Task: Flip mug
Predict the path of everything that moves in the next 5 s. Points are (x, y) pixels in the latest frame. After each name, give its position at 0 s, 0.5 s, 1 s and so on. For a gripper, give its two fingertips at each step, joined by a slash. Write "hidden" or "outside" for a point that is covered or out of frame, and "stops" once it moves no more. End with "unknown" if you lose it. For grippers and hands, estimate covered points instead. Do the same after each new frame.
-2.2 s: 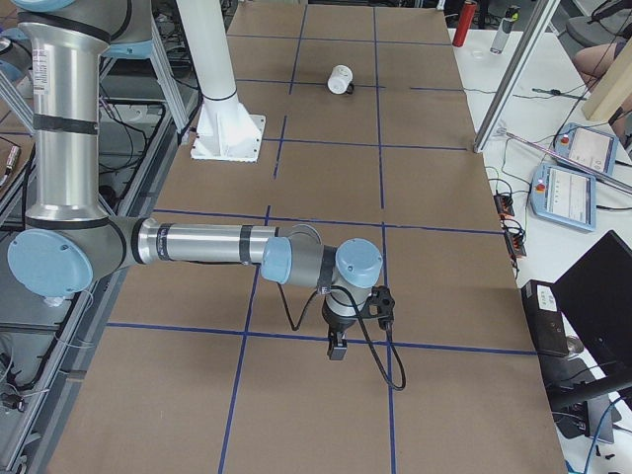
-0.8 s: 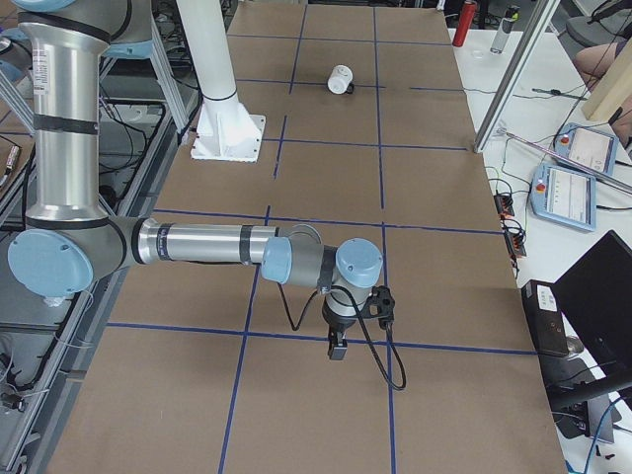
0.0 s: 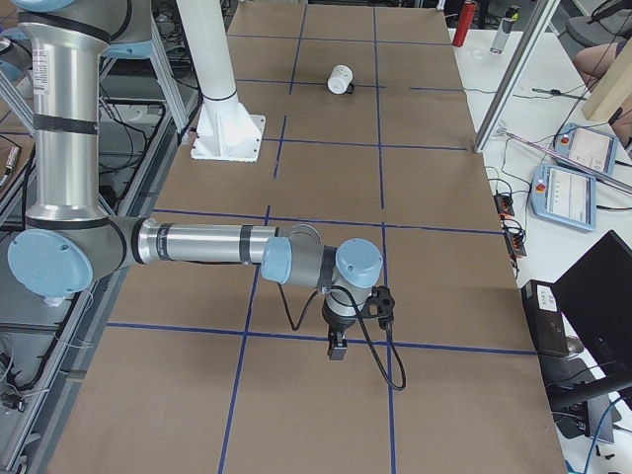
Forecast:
robot's left gripper: outside outside (369, 5)/(367, 12) (366, 16)/(364, 21) (362, 30)/(363, 31) (358, 39)/(361, 36) (350, 52)/(353, 45) (341, 64)/(345, 55) (339, 73)/(343, 64) (336, 81)/(340, 73) (333, 78)/(334, 74)

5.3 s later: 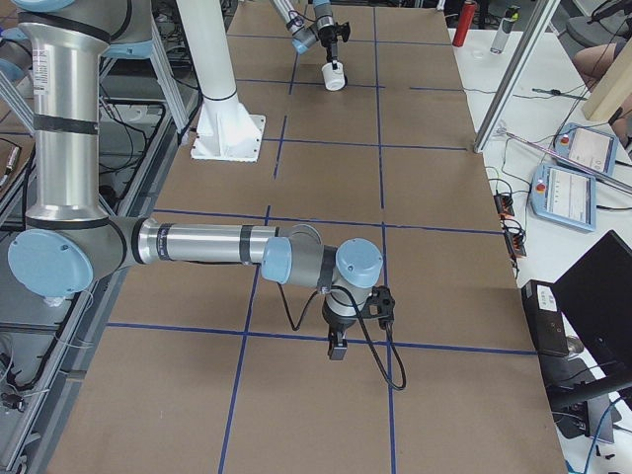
white mug with black handle: (334, 76) (340, 82) (347, 88) (348, 101) (347, 118) (346, 130) stops
robot's left gripper: (332, 74)/(332, 73) (331, 70)/(332, 69) (345, 82)/(346, 81) (353, 108)/(354, 108) (347, 127)/(348, 128) (346, 137)/(347, 138) (345, 140)/(345, 141) (344, 140)/(345, 143) (341, 122)/(346, 134) (358, 73)/(362, 85) (376, 34)/(376, 44)

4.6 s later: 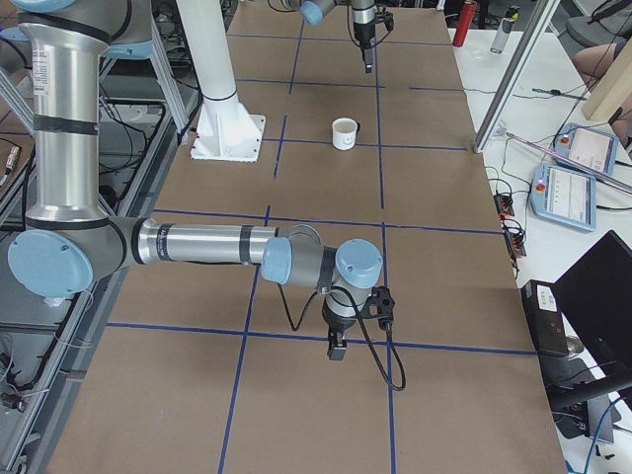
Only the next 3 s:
robot's left gripper: (361, 66)/(365, 77) (377, 28)/(376, 38) outside/(365, 6) outside stops

